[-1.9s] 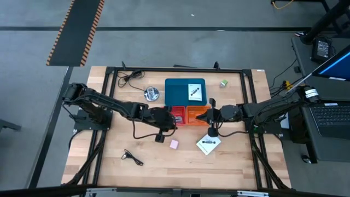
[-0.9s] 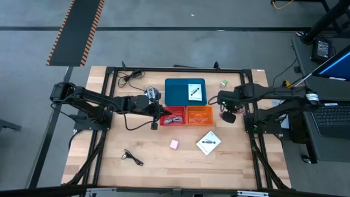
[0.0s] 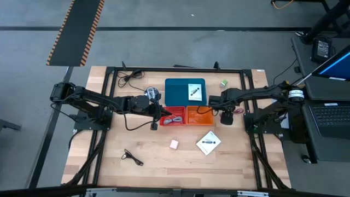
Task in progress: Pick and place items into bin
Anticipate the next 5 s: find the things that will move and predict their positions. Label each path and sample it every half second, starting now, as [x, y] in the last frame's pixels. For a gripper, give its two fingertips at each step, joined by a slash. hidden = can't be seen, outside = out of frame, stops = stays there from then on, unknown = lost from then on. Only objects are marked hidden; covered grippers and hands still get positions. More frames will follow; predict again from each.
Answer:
pink coiled cable: [237, 112] [237, 112] [237, 113] [236, 114] [236, 114] hidden [217, 103] [204, 109] [202, 113] [186, 115] [172, 117]
robot's left gripper: [172, 114]/[172, 115] [172, 114]/[172, 114] [172, 114]/[172, 114] [172, 114]/[172, 114] [172, 114]/[172, 114] [172, 114]/[172, 114] [172, 115]/[172, 115] [169, 119]/[169, 119] [166, 119]/[166, 119] [165, 118]/[165, 118] [162, 119]/[162, 119]
robot's right gripper: [227, 114]/[229, 108] [226, 116]/[227, 110] [227, 118]/[228, 113] [227, 117]/[227, 115] [227, 114]/[227, 114] [224, 110]/[224, 110] [215, 104]/[215, 104] [202, 109]/[202, 109] [200, 112]/[200, 112] [185, 116]/[185, 116] [174, 114]/[174, 114]

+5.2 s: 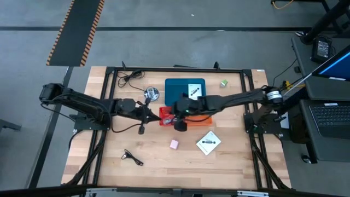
robot's left gripper: [161, 120]/[161, 120] [161, 121]/[161, 121] [161, 120]/[161, 121] [161, 120]/[161, 120] [161, 120]/[161, 120] [161, 121]/[161, 121] [160, 127]/[160, 127] [161, 136]/[161, 136] [166, 141]/[166, 141] [168, 140]/[168, 142] [170, 139]/[168, 147]
robot's right gripper: [170, 113]/[170, 113] [171, 110]/[171, 110] [174, 109]/[174, 109] [175, 111]/[176, 108] [177, 111]/[177, 111] [181, 121]/[181, 121] [185, 133]/[185, 133] [188, 140]/[188, 140] stops

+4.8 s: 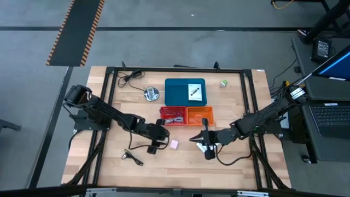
pink charger block: [174, 144] [174, 144] [174, 144] hidden hidden hidden hidden hidden [164, 148] [164, 148] hidden
robot's left gripper: [169, 138]/[167, 144] [171, 140]/[169, 148] [171, 139]/[170, 147] [173, 138]/[173, 146] [176, 137]/[178, 145] [175, 138]/[180, 144] [174, 141]/[179, 147] [172, 143]/[177, 148] [167, 140]/[172, 146] [161, 138]/[167, 144] [161, 144]/[167, 149]

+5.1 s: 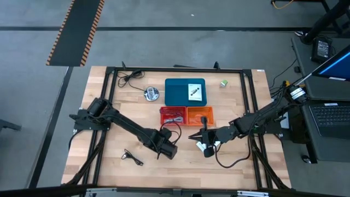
pink charger block: hidden hidden hidden hidden hidden hidden hidden [173, 134] [176, 132] [179, 129] [181, 127]
robot's left gripper: [161, 143]/[168, 148] [161, 145]/[168, 150] [160, 146]/[167, 151] [161, 145]/[166, 150] [162, 143]/[167, 148] [163, 145]/[166, 151] [167, 135]/[168, 142] [171, 133]/[172, 141] [176, 129]/[175, 136] [180, 125]/[178, 133] [181, 123]/[180, 131]
robot's right gripper: [189, 137]/[189, 137] [189, 137]/[189, 137] [189, 137]/[189, 137] [189, 137]/[189, 137] [189, 137]/[189, 137] [189, 138]/[189, 138] [189, 137]/[189, 137] [189, 138]/[189, 137] [187, 139]/[187, 132] [184, 135]/[184, 122] [182, 135]/[182, 121]

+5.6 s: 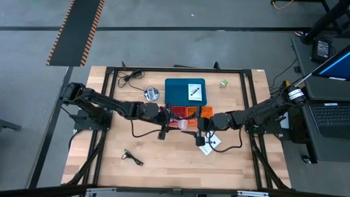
pink charger block: [183, 124] [183, 125] [183, 125] [187, 123] [196, 118] [200, 111] [197, 112] [195, 115] [194, 117] stops
robot's left gripper: [182, 121]/[181, 128] [183, 122]/[181, 129] [180, 121]/[178, 130] [171, 118]/[170, 124] [169, 122]/[169, 123] [169, 123]/[169, 123] [170, 124]/[170, 124] stops
robot's right gripper: [181, 131]/[181, 120] [181, 129]/[181, 122] [181, 129]/[181, 122] [186, 126]/[186, 119] [193, 122]/[194, 116] [197, 114]/[200, 109] [195, 116]/[198, 112] [193, 118]/[196, 114] [192, 120]/[196, 116] [191, 120]/[195, 116] [189, 122]/[189, 120]

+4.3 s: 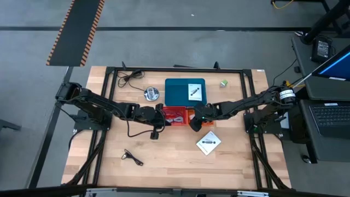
robot's left gripper: [171, 125]/[171, 125] [171, 125]/[171, 125] [172, 125]/[172, 125] [172, 127]/[172, 127] [170, 132]/[170, 132] [161, 136]/[161, 136] [147, 149]/[147, 149] [132, 163]/[132, 163] [134, 159]/[134, 161] [135, 154]/[135, 160] [132, 155]/[132, 161]
robot's right gripper: [192, 121]/[196, 116] [189, 120]/[191, 117] [193, 122]/[193, 122] [194, 123]/[194, 123] [192, 123]/[192, 122] [192, 123]/[192, 122] [192, 123]/[192, 122] [192, 123]/[192, 123] [190, 124]/[190, 124] stops

